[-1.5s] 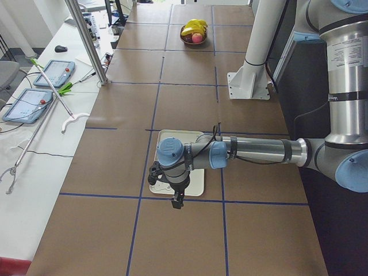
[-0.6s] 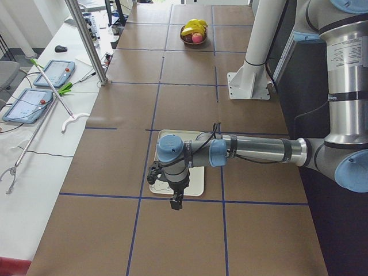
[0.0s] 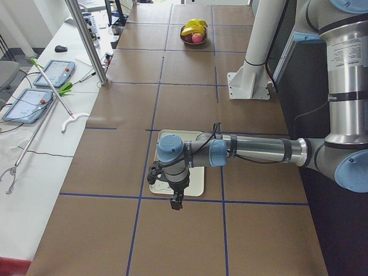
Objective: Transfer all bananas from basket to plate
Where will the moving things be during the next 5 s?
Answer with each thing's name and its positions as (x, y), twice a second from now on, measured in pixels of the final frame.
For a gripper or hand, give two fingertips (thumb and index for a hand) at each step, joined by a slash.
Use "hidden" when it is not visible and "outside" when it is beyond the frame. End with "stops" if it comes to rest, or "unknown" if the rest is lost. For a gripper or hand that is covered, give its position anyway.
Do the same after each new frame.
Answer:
yellow banana: (194, 24) (194, 24) (194, 24) (194, 24) (194, 24) (194, 24) (193, 22) (190, 20) (187, 17) (183, 17) (180, 22)
robot's left gripper: (181, 207)/(187, 187) (181, 206)/(187, 186) (181, 207)/(187, 187) (181, 207)/(187, 187) (181, 207)/(187, 188) (181, 207)/(187, 187) (181, 207)/(187, 187) (181, 207)/(187, 187) (180, 206)/(186, 186) (173, 195)/(181, 177) (155, 169)/(165, 153)
robot's right gripper: (193, 2)/outside (193, 5)/(195, 2) (193, 14)/(197, 11) (195, 19)/(199, 15) (195, 22)/(199, 18) (194, 24)/(197, 20) (195, 25)/(197, 22) (195, 24)/(196, 23) (192, 18)/(192, 16) (188, 14)/(188, 13) (185, 24)/(184, 23)

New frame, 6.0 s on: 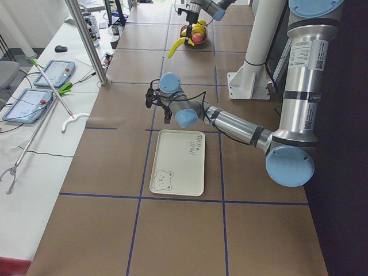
yellow banana: (179, 44) (181, 50) (182, 56) (183, 62) (183, 62) (183, 62) (183, 62) (182, 67) (176, 91) (175, 117) (174, 140)
robot's left gripper: (168, 120)/(170, 104) (177, 89)/(174, 74) (181, 73)/(174, 61) (182, 69)/(173, 58) (184, 69)/(176, 58) (184, 68)/(178, 59) (183, 67)/(179, 62) (182, 70)/(179, 66) (174, 91)/(171, 87) (175, 124)/(172, 119) (171, 144)/(169, 139)
robot's right gripper: (185, 43)/(185, 43) (188, 53)/(188, 53) (191, 58)/(191, 59) (192, 59)/(191, 60) (192, 59)/(192, 60) (193, 59)/(192, 60) (193, 58)/(192, 60) (193, 54)/(192, 57) (185, 47)/(185, 47) (183, 41)/(183, 38) (185, 33)/(184, 30)

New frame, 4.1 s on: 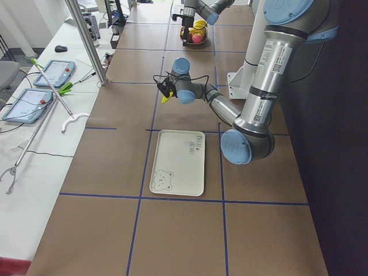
yellow banana: (175, 95) (175, 121) (174, 142) (172, 161) (170, 179) (171, 185) stops
robot's left gripper: (174, 96)/(170, 92) (175, 127)/(172, 122) (170, 148)/(168, 143) (167, 175)/(166, 169) (167, 182)/(167, 176) (167, 184)/(166, 171) (164, 168)/(163, 152) (165, 158)/(164, 142) stops
robot's right gripper: (183, 45)/(184, 45) (183, 40)/(183, 37) (185, 32)/(184, 29) (185, 26)/(183, 22) (185, 26)/(183, 22) (185, 25)/(183, 22) (187, 24)/(185, 20) (192, 25)/(191, 20) (200, 24)/(196, 19) stops

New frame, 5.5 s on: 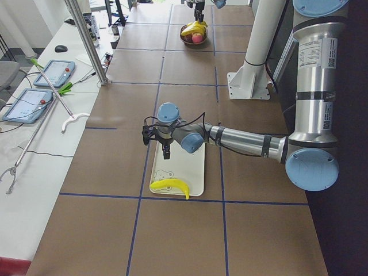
yellow banana: (197, 24) (197, 24) (196, 23) (191, 20) (186, 22) (183, 31) (180, 40) (184, 51) (188, 57) stops
hand on the right: outside outside outside outside outside outside (7, 5)/(5, 9) (31, 33)/(34, 36) (18, 50)/(21, 53) (16, 65)/(20, 68) (9, 66)/(12, 69)
hand on the left: outside outside outside outside outside outside outside (4, 45)/(5, 49) (12, 52)/(14, 57) (15, 68)/(19, 71) (8, 69)/(11, 72)
robot's left gripper: (166, 157)/(165, 141) (166, 157)/(165, 141) (166, 157)/(165, 141) (166, 156)/(165, 140) (165, 140)/(165, 124) (166, 106)/(165, 90) (174, 87)/(170, 72) (179, 71)/(171, 58) (183, 67)/(175, 55) (186, 67)/(178, 56) (185, 66)/(179, 59)
robot's right gripper: (199, 27)/(196, 24) (199, 28)/(197, 26) (198, 23)/(196, 22) (194, 18)/(192, 17) (186, 21)/(185, 20) (182, 28)/(181, 28) (180, 39)/(180, 40) (185, 51)/(184, 52) (189, 57)/(189, 58) stops

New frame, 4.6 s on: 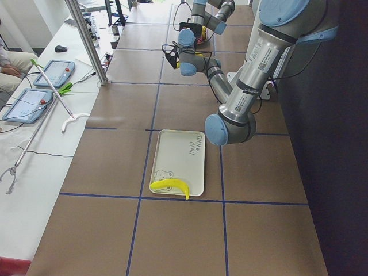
yellow banana: (190, 59) (190, 59) (189, 61) (187, 73) (185, 94) (183, 115) (179, 134) (175, 153) (173, 165) (174, 169) (175, 172)
hand on the right: (16, 70)/(21, 72) (6, 64)/(9, 67) (6, 64)/(10, 67) (13, 65)/(18, 68) (20, 63)/(25, 66) (27, 61)/(31, 64) (27, 61)/(31, 64) (24, 62)/(29, 65) (24, 62)/(29, 65) (25, 61)/(30, 64) (27, 60)/(32, 63)
hand on the left: (16, 72)/(20, 75) (5, 68)/(8, 71) (6, 67)/(9, 70) (13, 67)/(17, 70) (19, 66)/(23, 68) (26, 64)/(30, 67) (27, 64)/(31, 67) (25, 64)/(29, 67) (24, 64)/(29, 67) (26, 63)/(30, 66) (27, 62)/(32, 65)
robot's left gripper: (186, 67)/(178, 57) (184, 65)/(180, 60) (184, 65)/(180, 61) (181, 76)/(177, 72) (178, 97)/(175, 93) (178, 121)/(176, 117) (165, 141)/(163, 136) (165, 159)/(162, 154) (168, 174)/(166, 168) (168, 176)/(165, 167) (166, 164)/(161, 148)
robot's right gripper: (191, 57)/(190, 58) (191, 57)/(191, 58) (192, 53)/(190, 56) (185, 43)/(185, 45) (182, 36)/(182, 37) (183, 34)/(181, 31) (183, 31)/(181, 28) (184, 31)/(181, 28) (184, 31)/(181, 28) (184, 31)/(181, 28) (185, 29)/(183, 25)

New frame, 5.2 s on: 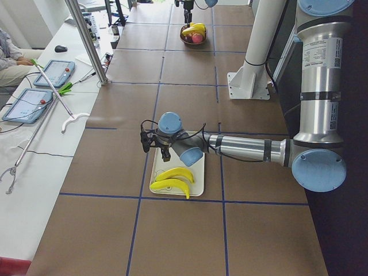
yellow banana: (193, 30) (193, 30) (193, 30) (193, 30) (193, 30) (193, 30) (192, 25) (190, 20) (188, 17) (185, 25) (182, 33)
robot's left gripper: (164, 157)/(160, 140) (164, 149)/(161, 133) (164, 149)/(161, 132) (164, 149)/(161, 132) (164, 149)/(161, 132) (164, 149)/(161, 132) (164, 149)/(161, 132) (165, 149)/(162, 132) (166, 148)/(163, 131) (164, 135)/(162, 118) (168, 115)/(163, 99)
robot's right gripper: (188, 27)/(186, 23) (196, 23)/(193, 17) (197, 23)/(196, 18) (197, 27)/(196, 22) (198, 28)/(197, 23) (199, 29)/(198, 24) (198, 28)/(197, 25) (196, 22)/(195, 19) (191, 16)/(190, 13) (184, 21)/(183, 19) (183, 31)/(181, 30)

